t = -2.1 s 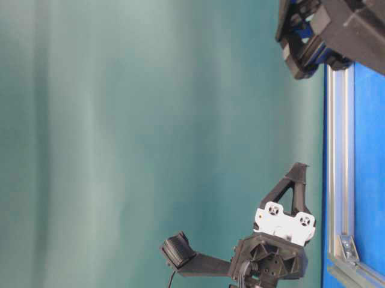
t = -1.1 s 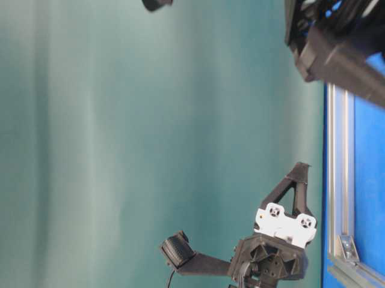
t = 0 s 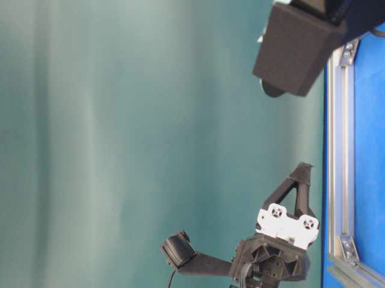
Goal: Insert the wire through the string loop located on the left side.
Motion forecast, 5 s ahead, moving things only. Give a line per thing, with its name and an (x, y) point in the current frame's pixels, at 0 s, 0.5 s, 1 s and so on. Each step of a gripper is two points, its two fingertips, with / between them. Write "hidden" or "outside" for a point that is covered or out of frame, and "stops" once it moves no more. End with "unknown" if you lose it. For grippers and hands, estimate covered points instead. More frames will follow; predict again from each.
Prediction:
left gripper: (307, 164)/(304, 163) (310, 167)/(307, 166) (310, 167)/(307, 166) (311, 167)/(307, 166) (311, 167)/(307, 166) (311, 167)/(308, 166) (312, 167)/(308, 166) (312, 167)/(309, 166) (313, 168)/(310, 167) stops

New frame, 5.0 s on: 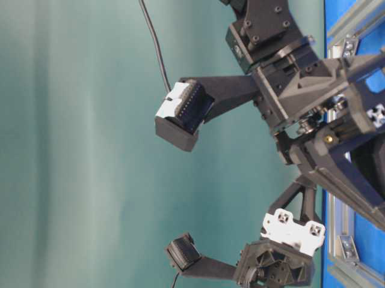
left gripper: (316, 169)/(312, 168) (316, 169)/(312, 168) (316, 169)/(312, 168) (316, 169)/(312, 168) (316, 169)/(312, 168) (317, 170)/(313, 169) (318, 173)/(314, 172) (317, 185)/(314, 183) (314, 238)/(310, 236) outside outside

